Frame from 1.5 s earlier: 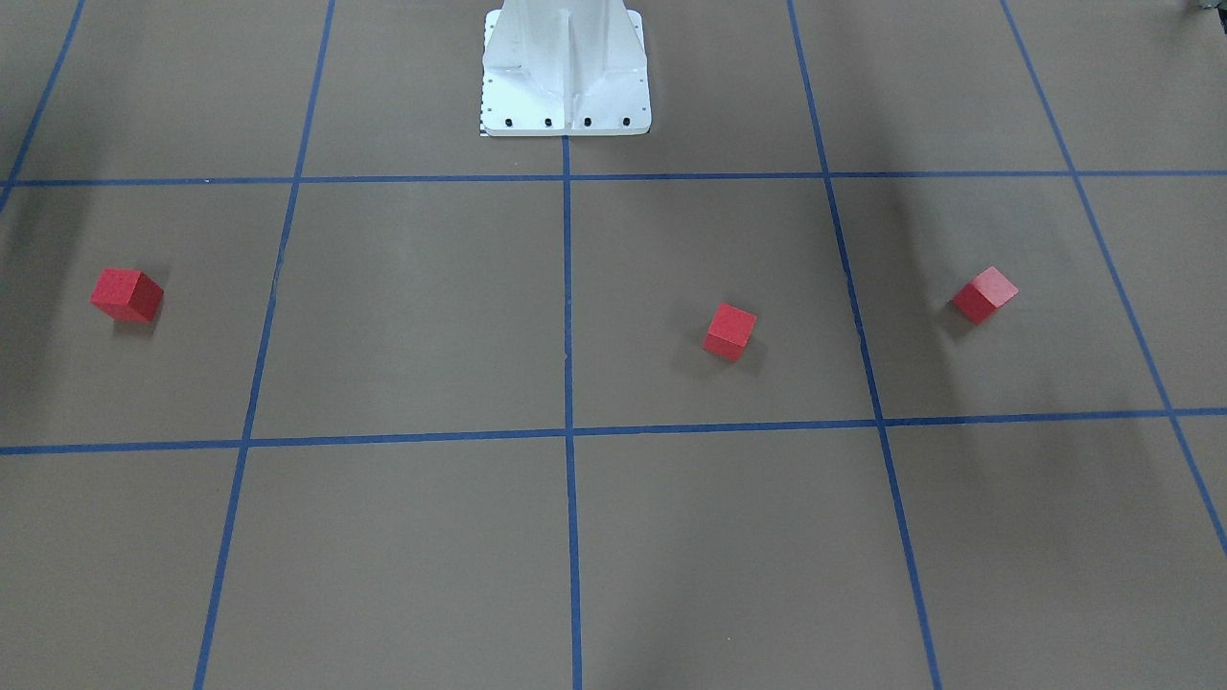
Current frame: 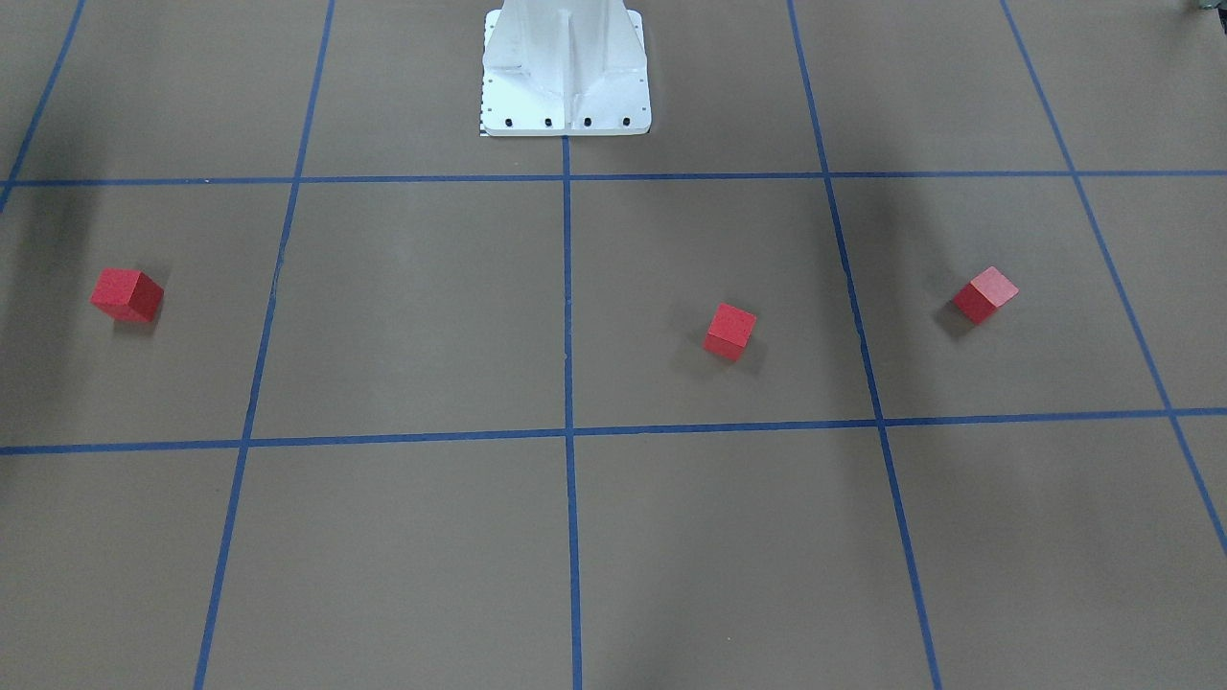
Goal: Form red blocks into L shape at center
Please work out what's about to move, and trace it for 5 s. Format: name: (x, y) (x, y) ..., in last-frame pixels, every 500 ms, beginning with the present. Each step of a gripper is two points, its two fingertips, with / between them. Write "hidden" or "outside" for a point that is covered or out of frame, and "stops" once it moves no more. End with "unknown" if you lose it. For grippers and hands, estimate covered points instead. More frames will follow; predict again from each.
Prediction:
red block: (127, 295) (127, 295) (127, 295) (127, 295) (127, 295) (127, 295) (127, 295) (127, 295) (132, 296) (144, 298) (303, 332)
robot's right gripper: outside outside (3, 308)/outside (108, 307)/(31, 311) (145, 297)/(74, 296) (151, 286)/(82, 284) (152, 282)/(86, 280) (155, 285)/(92, 284) (152, 288)/(110, 287) (180, 301)/(138, 305) (326, 339)/(281, 346)

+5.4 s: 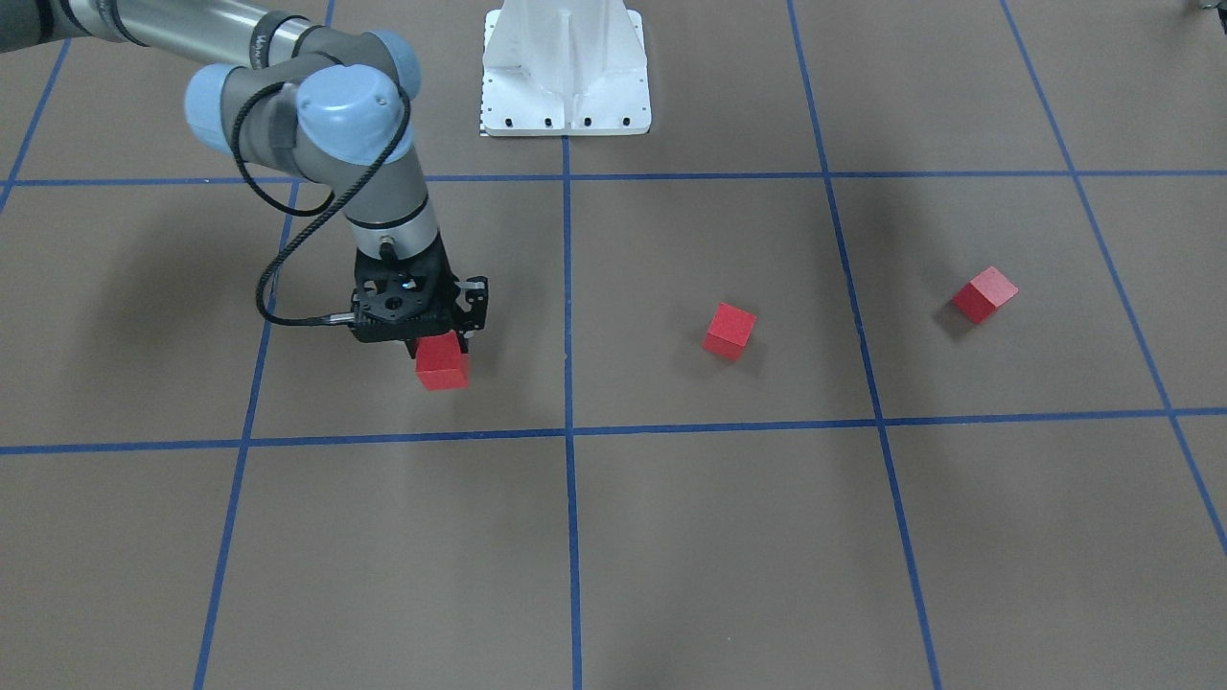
red block: (441, 360) (503, 344) (560, 329) (564, 323) (567, 318) stops
robot's right gripper: (460, 351)/(417, 356) (560, 339)/(520, 339) (587, 315)/(548, 313) (586, 310)/(548, 309) (588, 307)/(549, 306) (589, 304)/(551, 304) (589, 304)/(551, 303) (588, 304)/(550, 303) (594, 303)/(540, 303) (587, 308)/(518, 308) (442, 359)/(360, 364)

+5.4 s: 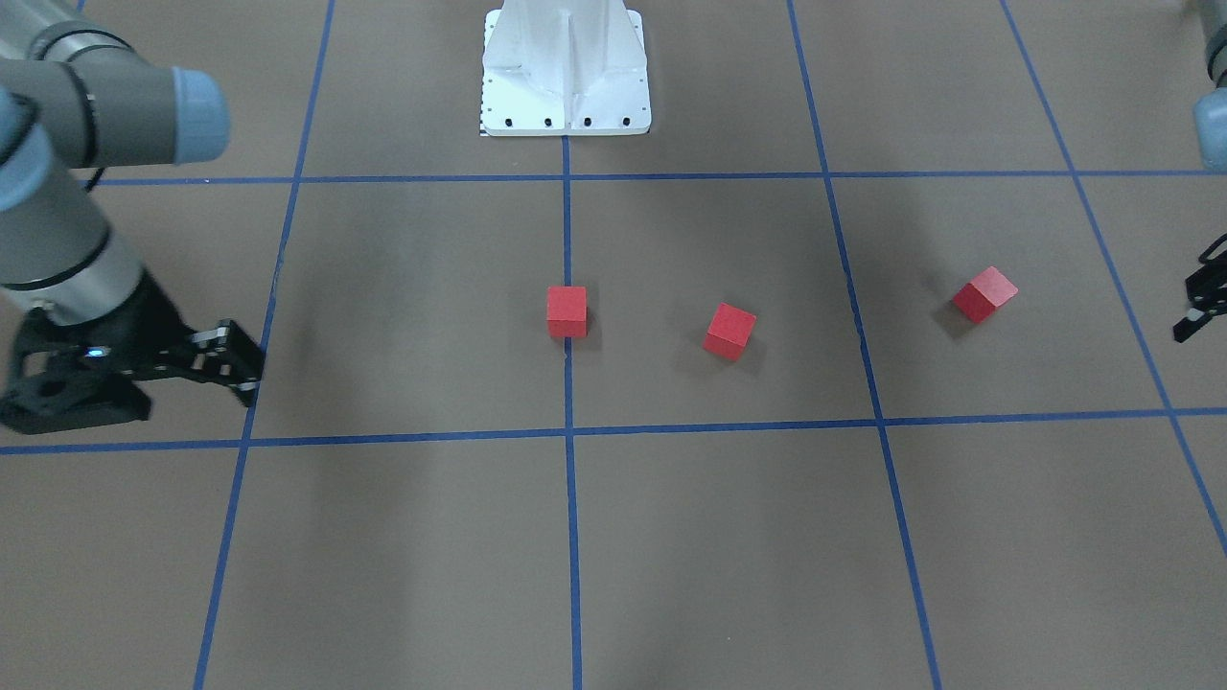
red block: (729, 332) (729, 332) (729, 332) (729, 332) (729, 332) (729, 332) (729, 332) (729, 332) (729, 332) (710, 335) (650, 348)
robot's left gripper: outside/(1150, 345) (1034, 412)/(957, 375) (865, 394)/(798, 358) (781, 366)/(718, 336) (775, 357)/(712, 332) (757, 346)/(695, 322) (753, 344)/(694, 321) (755, 345)/(697, 322) (751, 342)/(708, 326) (737, 338)/(698, 326) (674, 363)/(633, 353)
robot's right gripper: (187, 405)/(88, 420) outside outside outside stops

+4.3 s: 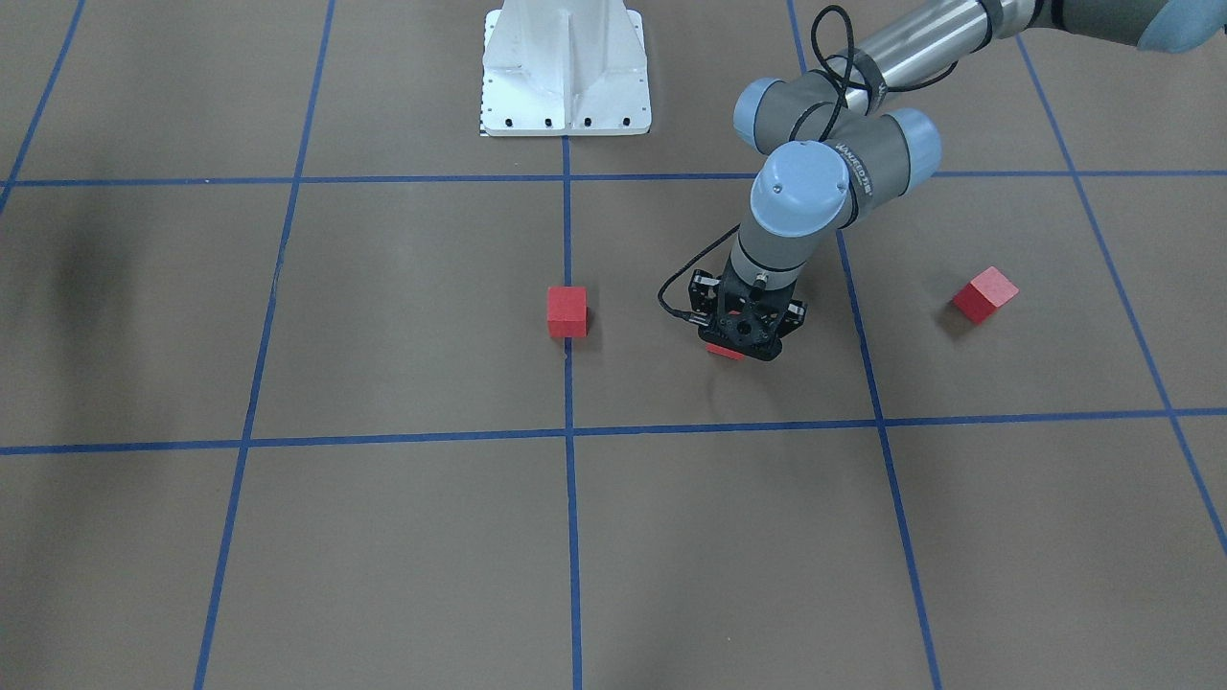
red block: (729, 332) (668, 344) (608, 357) (575, 357) (564, 348) (554, 339) (551, 335) (554, 335) stops
robot's left gripper: (745, 339)/(707, 326) (701, 351)/(661, 340) (625, 373)/(583, 366) (587, 346)/(547, 343) (576, 338)/(535, 335) (573, 335)/(533, 332) (568, 337)/(528, 333) (570, 338)/(531, 335) (578, 342)/(539, 339) stops

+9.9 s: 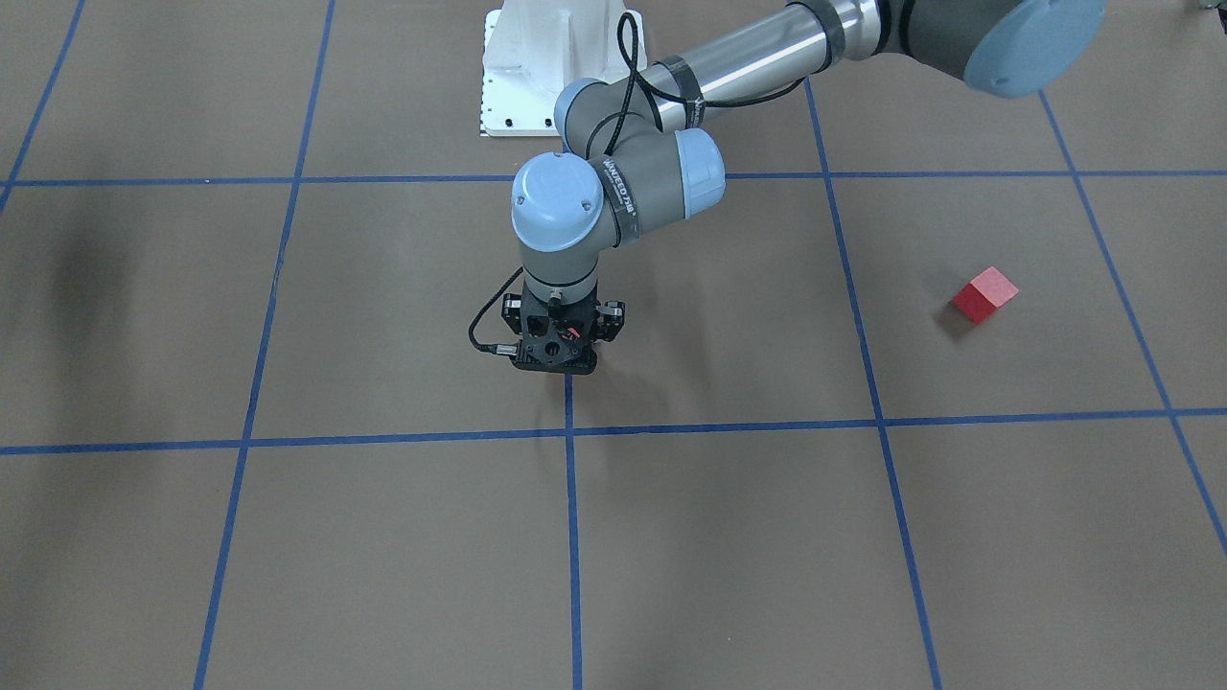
robot's left gripper: (586, 347)/(543, 343) (594, 347)/(534, 341) (616, 349)/(546, 341) (758, 359)/(690, 340) (939, 362)/(871, 334) (1040, 349)/(977, 310) (1062, 326)/(1007, 282) (1026, 317)/(976, 272) (1014, 315)/(966, 270) (1013, 308)/(967, 266) (998, 306)/(967, 278)

